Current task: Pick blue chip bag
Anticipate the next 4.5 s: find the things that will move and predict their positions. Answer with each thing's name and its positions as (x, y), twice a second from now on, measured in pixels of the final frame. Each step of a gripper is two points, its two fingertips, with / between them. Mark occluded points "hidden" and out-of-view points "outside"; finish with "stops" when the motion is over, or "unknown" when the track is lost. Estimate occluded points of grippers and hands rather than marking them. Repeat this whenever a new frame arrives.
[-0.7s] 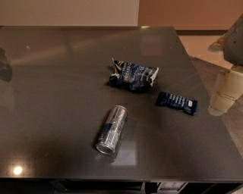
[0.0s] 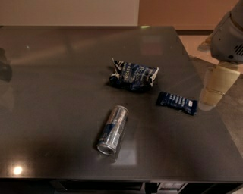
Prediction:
blue chip bag: (134, 76) (134, 76) (134, 76) (134, 76) (134, 76) (135, 75) (133, 73) (128, 70) (124, 65) (118, 59)
silver and blue Red Bull can: (113, 130) (116, 131) (118, 132) (119, 132) (117, 131) stops
robot gripper: (205, 108)/(199, 49) (176, 98)/(173, 50) (152, 92)/(152, 52) (133, 88)/(136, 54) (121, 86)/(125, 57) (119, 83)/(122, 64) (117, 77)/(118, 64) (113, 70)/(114, 62) (109, 64)/(108, 58) (104, 59)/(102, 52)

